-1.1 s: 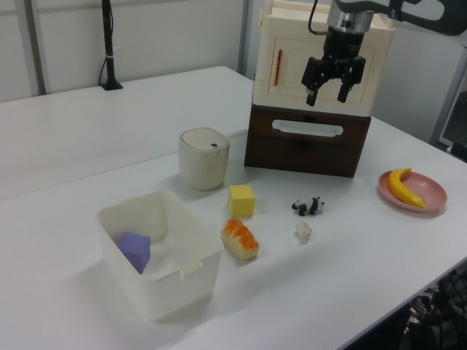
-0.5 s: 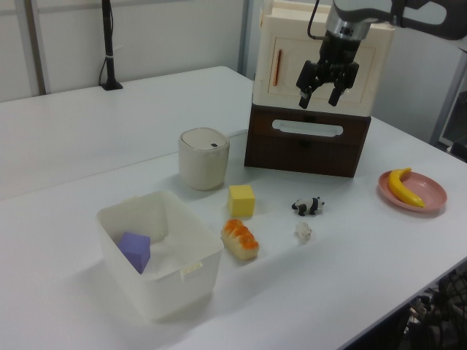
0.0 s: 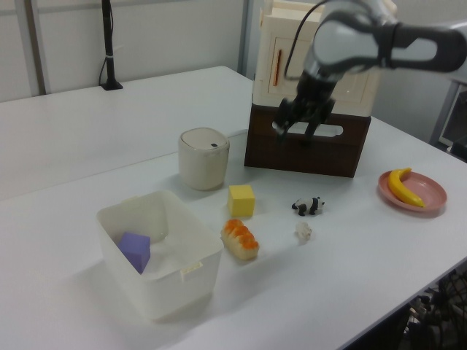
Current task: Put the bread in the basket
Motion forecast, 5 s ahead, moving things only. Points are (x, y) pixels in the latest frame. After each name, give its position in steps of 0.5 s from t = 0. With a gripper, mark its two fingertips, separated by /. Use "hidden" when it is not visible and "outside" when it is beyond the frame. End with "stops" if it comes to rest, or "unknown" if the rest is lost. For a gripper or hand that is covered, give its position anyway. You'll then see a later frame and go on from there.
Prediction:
bread loaf with orange top: (240, 239) (240, 239) (240, 239) (240, 239) (240, 239) (241, 221) (242, 193) (225, 184) (197, 202) (184, 224) (178, 259)
gripper: (308, 136)/(281, 140) (281, 180)/(252, 186) (263, 205)/(234, 212) (257, 222)/(229, 232) (254, 225)/(228, 237) (248, 232)/(236, 238) (243, 198)/(239, 200) (228, 179)/(223, 180) (194, 194)/(188, 197) (198, 194)/(172, 205) (221, 193)/(188, 207)

